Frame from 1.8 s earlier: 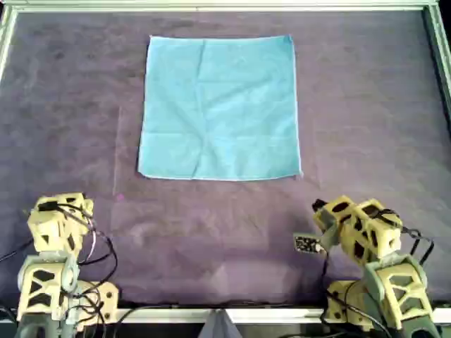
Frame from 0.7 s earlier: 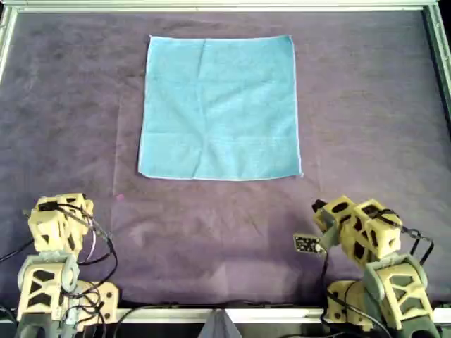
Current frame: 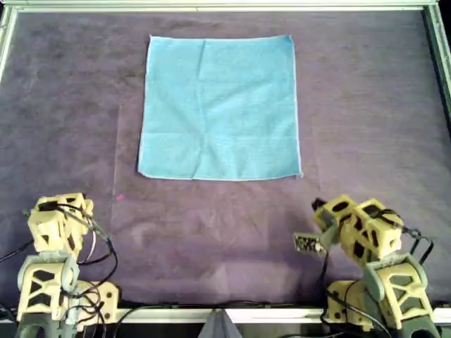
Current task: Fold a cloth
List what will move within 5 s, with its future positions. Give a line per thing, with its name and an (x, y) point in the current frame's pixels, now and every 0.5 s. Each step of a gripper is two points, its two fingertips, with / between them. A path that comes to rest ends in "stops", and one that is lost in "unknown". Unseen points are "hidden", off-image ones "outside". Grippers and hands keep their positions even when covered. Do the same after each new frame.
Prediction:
left gripper: (84, 196)/(82, 196) (126, 196)/(123, 194) (128, 194)/(125, 192) (137, 200)/(133, 196) (144, 189)/(140, 183) (148, 183)/(143, 175) (150, 180)/(145, 170) (151, 177)/(146, 166) (152, 175)/(148, 162) (152, 171)/(149, 164) (151, 172)/(149, 169)
right gripper: (313, 204)/(316, 200) (306, 184)/(309, 180) (302, 189)/(305, 180) (297, 200)/(299, 193) (293, 193)/(290, 182) (288, 185)/(285, 172) (288, 180)/(286, 167) (290, 177)/(288, 163) (291, 173)/(290, 159) (291, 173)/(290, 163) (290, 174)/(291, 171)

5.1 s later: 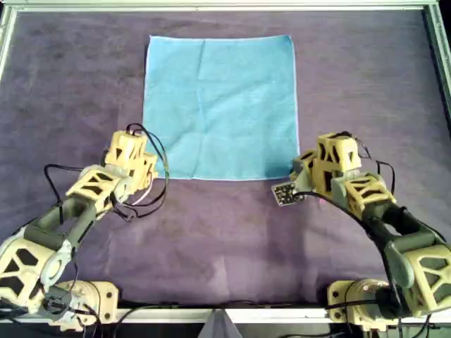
light blue cloth: (220, 110) (214, 118) (216, 132) (216, 121) (216, 112) (216, 103) (217, 98) stops
left gripper: (151, 172)/(149, 170) (142, 188)/(140, 186) (137, 199)/(135, 196) (142, 176)/(140, 174) (148, 131)/(146, 129) (153, 98)/(151, 96) (153, 85)/(151, 83) (152, 82)/(149, 80) (152, 83)/(147, 71) (152, 82)/(146, 68) (152, 82)/(147, 66)
right gripper: (290, 175)/(291, 172) (292, 176)/(292, 173) (300, 195)/(301, 192) (302, 165)/(304, 162) (289, 123)/(291, 120) (284, 87)/(286, 84) (288, 70)/(290, 67) (292, 68)/(295, 64) (292, 71)/(294, 62) stops

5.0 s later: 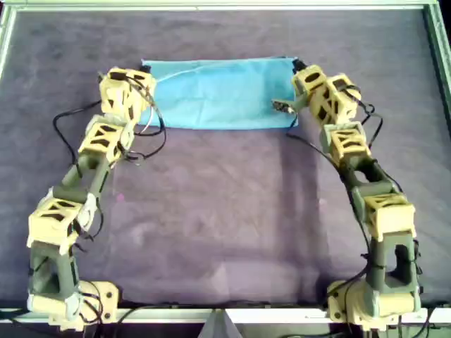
left gripper: (152, 82)/(147, 66) (148, 76)/(142, 61) (119, 99)/(113, 86) (103, 170)/(94, 154) (110, 175)/(101, 163) (126, 155)/(120, 144) (137, 140)/(132, 129) (142, 132)/(137, 120) (147, 124)/(142, 111) (147, 122)/(144, 113) (147, 121)/(145, 117)
right gripper: (293, 71)/(296, 60) (303, 67)/(307, 55) (325, 112)/(328, 101) (350, 154)/(355, 146) (344, 154)/(350, 146) (318, 141)/(320, 131) (300, 132)/(299, 120) (294, 128)/(293, 115) (288, 124)/(288, 110) (286, 123)/(287, 114) (284, 121)/(284, 114)

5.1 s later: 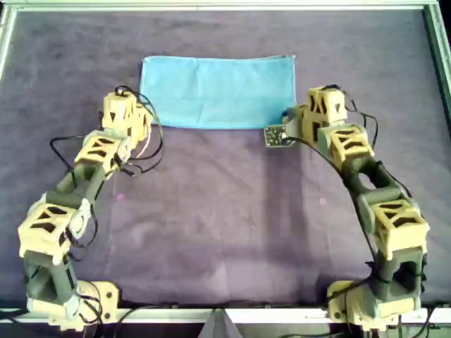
light blue cloth: (218, 94) (218, 94) (218, 103) (219, 115) (224, 134) (227, 147) (225, 149) stops
left gripper: (147, 121)/(145, 118) (148, 121)/(146, 118) (148, 134)/(146, 131) (149, 148)/(147, 145) (149, 165)/(147, 162) (148, 174)/(146, 171) (147, 180)/(145, 174) (138, 185)/(134, 174) (123, 183)/(118, 170) (86, 171)/(77, 161) (87, 173)/(79, 163)
right gripper: (284, 121)/(284, 114) (285, 118)/(286, 115) (289, 126)/(290, 123) (293, 137)/(293, 134) (297, 159)/(297, 156) (299, 179)/(300, 176) (299, 179)/(299, 174) (306, 188)/(306, 177) (316, 201)/(316, 188) (316, 198)/(317, 186) (311, 217)/(310, 206)

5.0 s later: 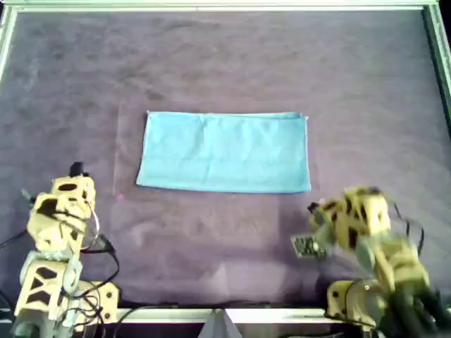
light blue cloth: (225, 152) (225, 152) (225, 152) (225, 152) (225, 152) (221, 151) (215, 150) (204, 148) (191, 147) (178, 146) (178, 146)
right gripper: (311, 217)/(310, 206) (306, 195)/(305, 182) (303, 185)/(302, 172) (296, 191)/(296, 179) (296, 185)/(295, 178) (287, 170)/(287, 166) (272, 150)/(273, 147) (235, 155)/(235, 151) (192, 166)/(192, 162) (149, 177)/(149, 173) (188, 168)/(188, 162)

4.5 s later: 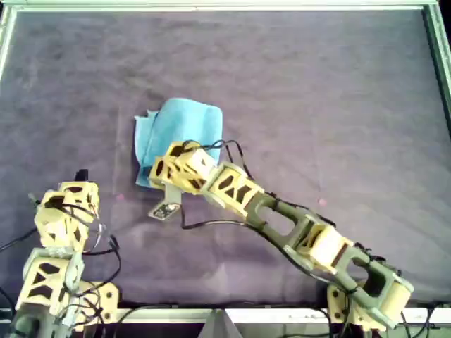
left gripper: (86, 170)/(82, 170) (86, 170)/(82, 170) (86, 170)/(82, 170) (86, 170)/(82, 170) (86, 170)/(82, 170) (87, 173)/(83, 172) (89, 179)/(86, 178) (89, 179)/(86, 178) (90, 186)/(87, 185) (92, 213)/(89, 211) (92, 214)/(89, 213)
right gripper: (149, 177)/(149, 173) (188, 168)/(188, 162) (227, 160)/(228, 152) (324, 157)/(327, 149) (357, 147)/(362, 144) (363, 154)/(368, 152) (376, 159)/(381, 158) (365, 170)/(370, 168) (353, 178)/(358, 175) (341, 204)/(345, 200) (338, 206)/(342, 203)

